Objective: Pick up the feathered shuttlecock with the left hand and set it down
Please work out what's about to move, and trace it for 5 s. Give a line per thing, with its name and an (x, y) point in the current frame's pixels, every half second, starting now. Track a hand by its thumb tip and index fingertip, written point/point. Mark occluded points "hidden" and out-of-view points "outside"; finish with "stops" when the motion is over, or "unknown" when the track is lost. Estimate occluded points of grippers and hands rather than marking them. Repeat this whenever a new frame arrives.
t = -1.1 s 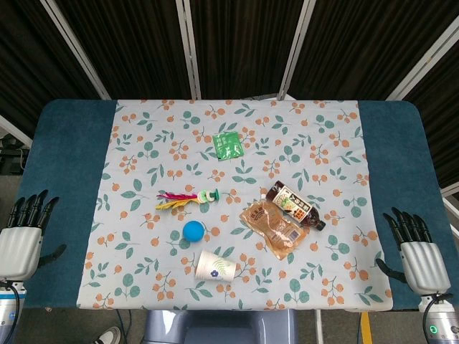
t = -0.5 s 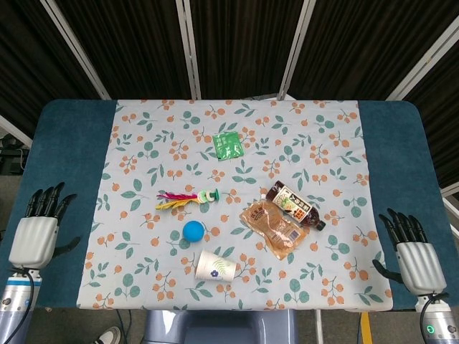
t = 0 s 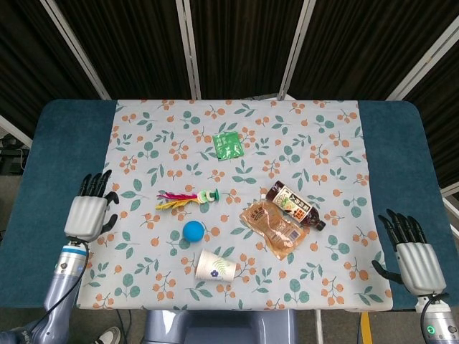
feathered shuttlecock: (189, 199) (189, 199) (189, 199) (189, 199) (188, 198) (186, 194) (185, 190) (186, 189) (180, 191) (172, 197) (168, 206)
left hand: (116, 215)/(117, 202) (142, 210)/(143, 200) (157, 211)/(160, 203) (162, 208)/(164, 201) (162, 204)/(163, 200) (159, 196)/(161, 192) (164, 184)/(166, 180) (179, 173)/(182, 169) (174, 178)/(178, 174) (165, 186)/(169, 181) (155, 196)/(162, 170)

